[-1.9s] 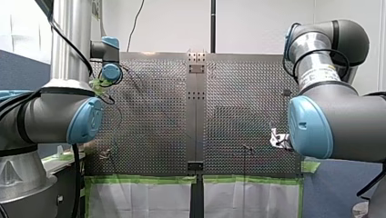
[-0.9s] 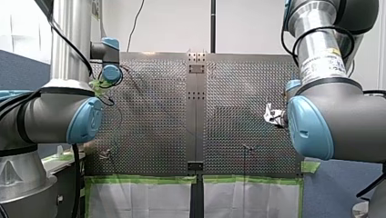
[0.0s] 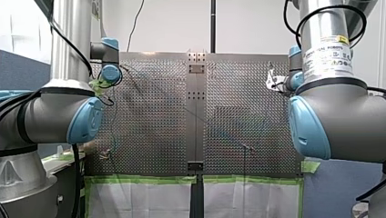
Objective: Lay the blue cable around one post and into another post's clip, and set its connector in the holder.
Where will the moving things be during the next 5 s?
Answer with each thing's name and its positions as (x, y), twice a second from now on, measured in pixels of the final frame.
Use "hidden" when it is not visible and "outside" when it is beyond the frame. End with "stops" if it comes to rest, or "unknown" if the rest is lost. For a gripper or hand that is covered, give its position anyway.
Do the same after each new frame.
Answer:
robot's right gripper: (281, 87) (289, 90) (293, 94) (290, 91) stops

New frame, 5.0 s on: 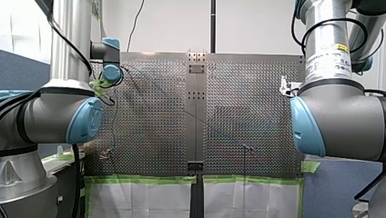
robot's left gripper: (114, 75) (114, 75) (114, 75) (114, 75) (114, 75) (115, 75) (113, 75) (112, 78) (114, 78) (108, 70) (103, 68)

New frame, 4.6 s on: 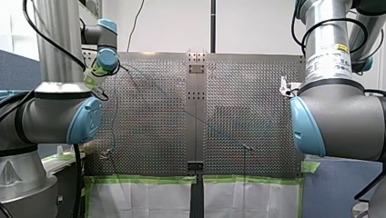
robot's left gripper: (107, 70) (102, 66) (101, 60) (108, 62) (113, 60) (115, 58) (115, 58) (115, 58) (116, 59) (118, 61) (133, 72)

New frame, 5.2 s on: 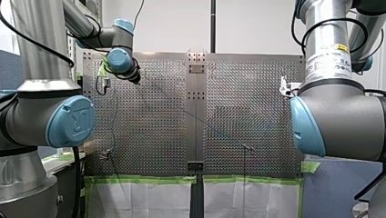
robot's left gripper: (137, 77) (142, 99) (142, 124) (141, 138) (150, 144) (169, 142) (184, 137) (188, 129) (188, 124) stops

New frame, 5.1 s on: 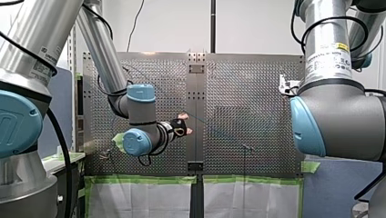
robot's left gripper: (185, 126) (183, 128) (182, 128) (182, 128) (182, 128) (181, 128) (181, 128) (181, 128) (181, 126) (173, 126) (168, 126)
robot's right gripper: (287, 91) (287, 91) (288, 92) (290, 92) (292, 92) (295, 92) (298, 92) (302, 85) (291, 83) (278, 92) (266, 106)

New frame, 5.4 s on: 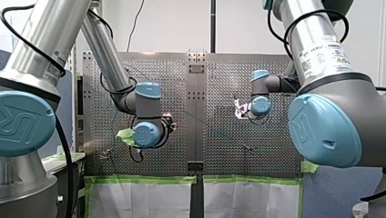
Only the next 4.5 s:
robot's left gripper: (170, 124) (170, 126) (168, 126) (159, 130) (156, 131) (146, 136) (149, 132) (162, 128) (158, 130) (156, 132)
robot's right gripper: (256, 112) (243, 114) (232, 122) (219, 130) (202, 134) (203, 130) (215, 132) (208, 130) (208, 132) (208, 133)

